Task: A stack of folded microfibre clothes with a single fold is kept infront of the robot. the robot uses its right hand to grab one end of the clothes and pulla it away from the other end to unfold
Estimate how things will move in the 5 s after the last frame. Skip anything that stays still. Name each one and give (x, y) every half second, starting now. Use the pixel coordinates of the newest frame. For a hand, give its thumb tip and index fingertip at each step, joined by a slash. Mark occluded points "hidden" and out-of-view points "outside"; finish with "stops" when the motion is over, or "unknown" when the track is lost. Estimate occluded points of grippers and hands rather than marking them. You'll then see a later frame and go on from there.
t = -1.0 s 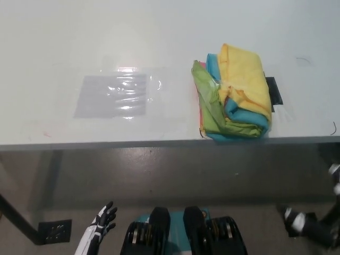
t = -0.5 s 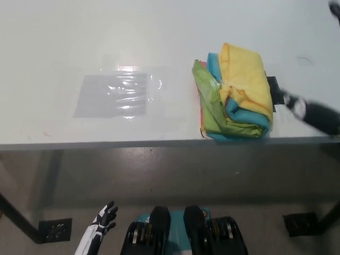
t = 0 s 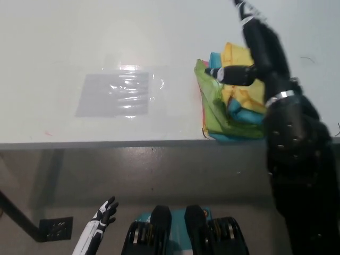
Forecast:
stack of multicoloured microfibre cloths: (235, 95) (235, 95) (235, 95) (235, 94) (235, 94) (236, 97) (239, 97) (250, 98) (271, 99) stops
left robot hand: (117, 203)/(114, 197) (118, 201)/(115, 195) (118, 199)/(115, 193) (120, 190)/(117, 184) (123, 183)/(120, 177) (126, 177)/(123, 171) (126, 178)/(123, 172) (125, 184)/(122, 178) (124, 188)/(121, 182) stops
right robot hand: (206, 71)/(234, 0) (202, 97)/(217, 34) (215, 112)/(228, 56) (225, 109)/(243, 61) (236, 94)/(245, 67) (249, 71)/(250, 67) (260, 71)/(261, 67) (297, 80)/(301, 78) (337, 99)/(339, 94) outside outside

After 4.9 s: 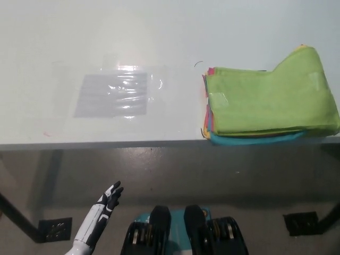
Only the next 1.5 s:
left robot hand: (123, 188)/(120, 182) (123, 190)/(120, 184) (125, 194)/(121, 188) (125, 194)/(122, 188)
right robot hand: outside outside (266, 203)/(262, 196) (245, 211)/(242, 205)

